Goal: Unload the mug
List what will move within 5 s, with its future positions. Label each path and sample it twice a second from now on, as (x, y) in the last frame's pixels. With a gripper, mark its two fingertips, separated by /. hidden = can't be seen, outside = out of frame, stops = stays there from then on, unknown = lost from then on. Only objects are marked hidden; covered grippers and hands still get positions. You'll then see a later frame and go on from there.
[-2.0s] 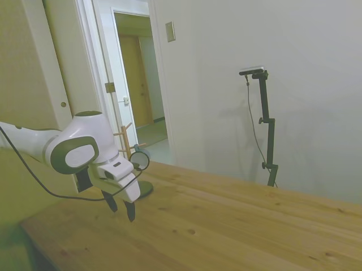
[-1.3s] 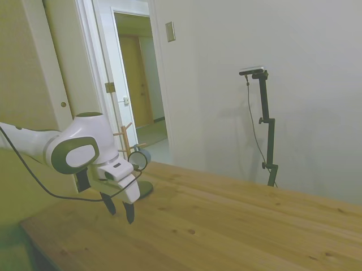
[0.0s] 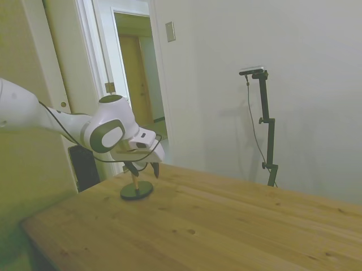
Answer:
gripper: (158, 176)/(139, 175) (162, 171)/(144, 171) (157, 169)/(139, 168) (155, 168)/(137, 168) (155, 165)/(137, 166) (159, 162)/(141, 165) (158, 162)/(141, 167) (155, 159)/(139, 164) (153, 154)/(138, 160) (153, 155)/(139, 161) (151, 157)/(142, 160)

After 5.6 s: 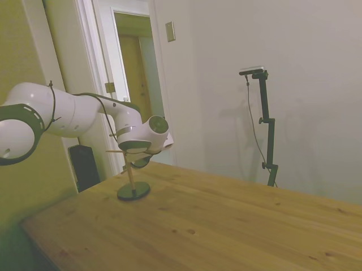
blue-green enamel mug: (140, 156) (139, 155) (141, 150) (147, 144) (155, 139) (154, 161) (153, 177) (153, 187) (157, 189) (159, 191) (161, 196)
gripper: (147, 159)/(145, 160) (146, 158)/(146, 158) (146, 151)/(146, 151) (154, 142)/(154, 142) (163, 139)/(163, 139) (164, 160)/(164, 160) (164, 180)/(164, 180) (163, 195)/(163, 195) (165, 198)/(165, 198) (168, 198)/(168, 198) (170, 201)/(170, 201)

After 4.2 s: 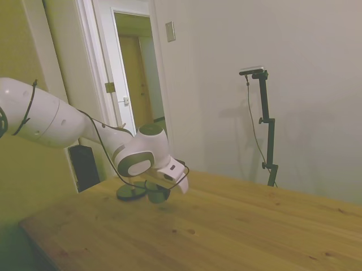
blue-green enamel mug: (158, 190) (159, 191) (162, 201) (165, 211) (166, 211) (166, 211) (166, 212) (165, 211) (163, 212) stops
gripper: (167, 198)/(167, 198) (168, 199)/(168, 199) (170, 205)/(170, 205) (175, 220)/(175, 220) (171, 222)/(171, 222) (183, 228)/(174, 222) (184, 228)/(173, 221) (184, 227)/(172, 221) (180, 230)/(167, 223) (176, 231)/(162, 225) (174, 225)/(158, 219)

